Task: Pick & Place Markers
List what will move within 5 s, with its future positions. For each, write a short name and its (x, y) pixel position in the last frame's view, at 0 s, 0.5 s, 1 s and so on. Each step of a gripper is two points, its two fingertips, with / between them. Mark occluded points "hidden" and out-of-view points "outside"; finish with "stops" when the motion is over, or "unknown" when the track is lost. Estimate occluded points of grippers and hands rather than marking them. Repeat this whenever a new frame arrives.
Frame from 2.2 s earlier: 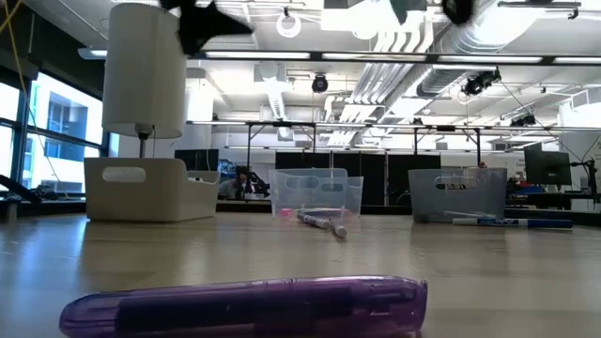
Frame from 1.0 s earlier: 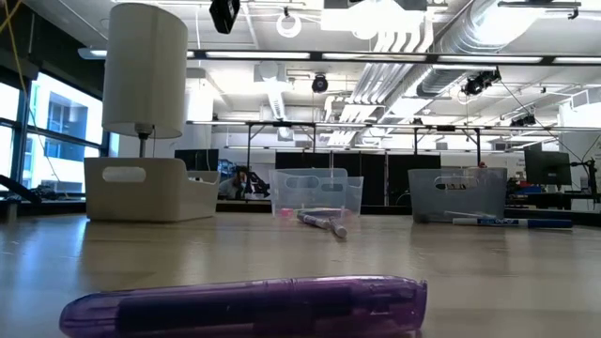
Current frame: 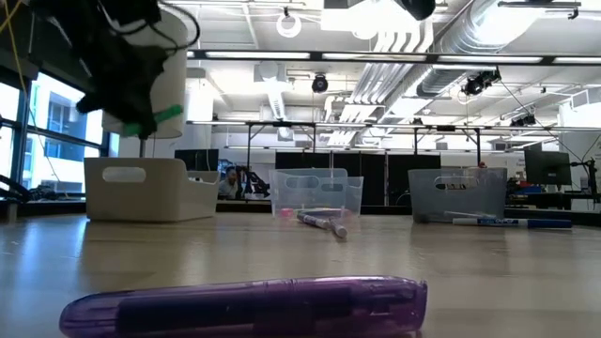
blue highlighter: hidden hidden hidden hidden hidden hidden hidden (485, 119) (302, 84) (308, 130) (313, 175)
robot's left gripper: (151, 132)/(156, 129) (151, 156)/(158, 152) (192, 81)/(193, 72) (192, 77)/(192, 70) (193, 80)/(194, 72) (193, 80)/(195, 72) (198, 52)/(199, 43) (171, 59)/(168, 52) (141, 73)/(134, 66) (131, 66)/(123, 58) (129, 72)/(121, 65)
robot's right gripper: outside outside/(376, 7) (521, 60)/(521, 61) outside outside outside outside (468, 122)/(468, 125) (297, 84)/(299, 86) (310, 155)/(318, 157) (317, 131)/(325, 135)

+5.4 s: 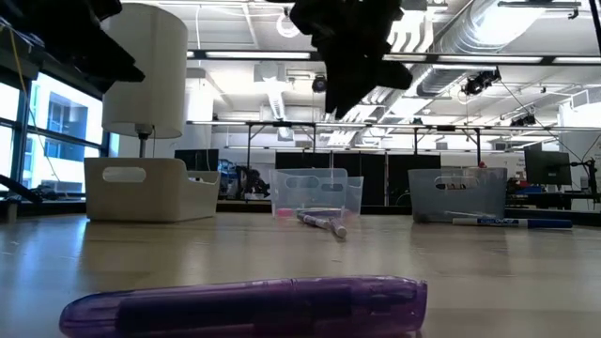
purple highlighter: (246, 309) (246, 309) (246, 309) (246, 309) (216, 289) (186, 270) (173, 259) (172, 255) (225, 214) (314, 149) (322, 146)
robot's left gripper: (142, 76)/(132, 62) (173, 71)/(163, 53) (229, 77)/(206, 56) (332, 150)/(342, 119) (288, 274)/(291, 304) (220, 281)/(205, 307) (217, 282)/(201, 308) (237, 290)/(236, 292) (363, 179)/(366, 177) (369, 126)/(371, 123) (335, 146)/(337, 145)
robot's right gripper: (329, 113)/(336, 117) (416, 178)/(416, 178) (576, 90)/(575, 91) outside outside outside outside outside outside (584, 80)/(583, 80) (507, 103)/(507, 103)

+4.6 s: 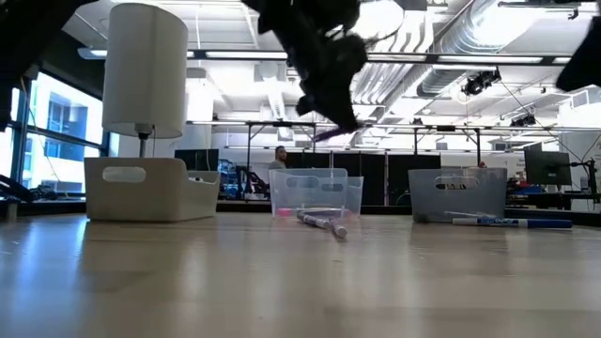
purple highlighter: (338, 131) (322, 158) (322, 205) stops
robot's left gripper: (356, 131)/(358, 129) (329, 151)/(334, 149) (336, 133)/(342, 129) (342, 66)/(342, 63) (253, 64)/(253, 63) (122, 164)/(122, 164) (119, 87)/(119, 87) (116, 82)/(116, 82) (118, 81)/(118, 81) (121, 78)/(121, 77) (143, 63)/(143, 62)
robot's right gripper: (560, 86)/(560, 87) (496, 104)/(497, 104) (491, 106)/(491, 106) (542, 72)/(542, 72) (557, 72)/(557, 72) (599, 101)/(599, 101) outside outside outside outside outside

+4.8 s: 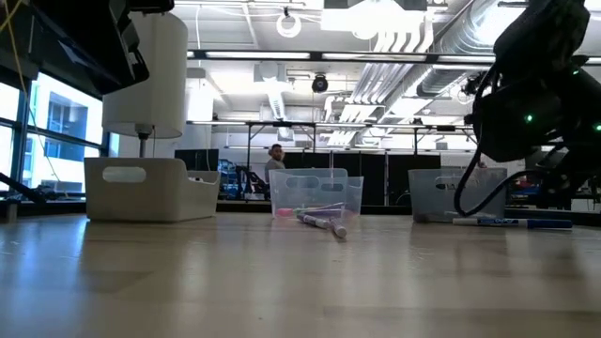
dark-capped marker: hidden (588, 152) hidden hidden hidden hidden (153, 111) hidden hidden hidden hidden
robot's left gripper: (126, 77)/(126, 77) (186, 25)/(181, 9) outside outside outside outside (153, 107)/(159, 104) (148, 152)/(155, 151) (195, 90)/(196, 80) (196, 55)/(193, 40) (183, 58)/(178, 42)
robot's right gripper: outside outside outside outside outside outside outside/(277, 8) outside/(279, 10) (424, 81)/(445, 89) outside outside

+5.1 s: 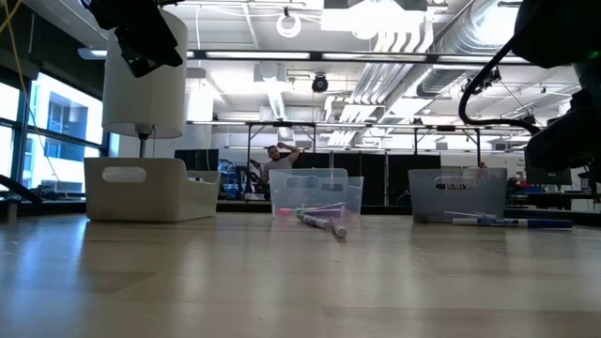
yellow highlighter: hidden hidden (412, 114) (320, 100) (312, 154) (304, 207) stops
white dry-erase marker: (337, 228) (337, 228) (337, 228) (337, 228) (337, 228) (337, 228) (337, 228) (337, 228) (337, 228) (340, 229) (413, 228)
robot's left gripper: (180, 61)/(175, 45) (193, 69)/(190, 57) (194, 68)/(191, 56) (197, 67)/(194, 56) (184, 74)/(183, 65) (176, 91)/(174, 81) (208, 136)/(212, 125) (289, 157)/(315, 152) (325, 216)/(361, 213) (335, 241)/(359, 239) (390, 225)/(392, 225)
robot's right gripper: outside outside (400, 113)/(403, 115) (314, 96)/(316, 98) (316, 175)/(320, 176) (322, 140)/(332, 142) (399, 81)/(408, 90) (515, 113)/(518, 124) (534, 94)/(532, 108) (532, 91)/(529, 104) (526, 90)/(524, 103)

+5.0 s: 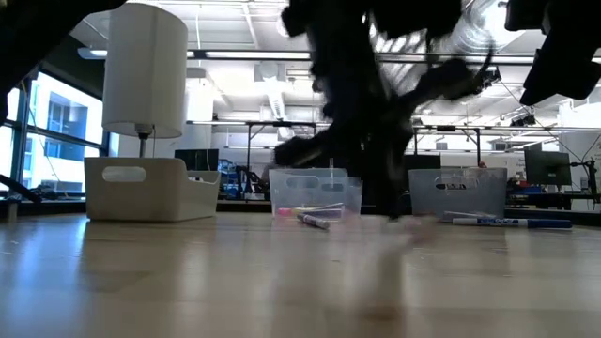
white marker with dark cap: (314, 221) (314, 221) (314, 221) (309, 221) (317, 222) (327, 223) (310, 187) (310, 106) hidden hidden hidden
robot's left gripper: (390, 225)/(392, 225) (417, 61)/(417, 61) (368, 107)/(371, 106) (304, 198)/(333, 201) (310, 232)/(340, 236) (319, 240)/(325, 241) (306, 196)/(308, 196) (281, 119)/(282, 119) outside outside outside
robot's right gripper: (526, 90)/(524, 103) (539, 91)/(535, 105) (549, 106)/(546, 118) (551, 106)/(546, 117) (551, 107)/(545, 117) (541, 105)/(536, 116) (535, 100)/(531, 111) (527, 99)/(523, 110) outside/(464, 14) outside outside

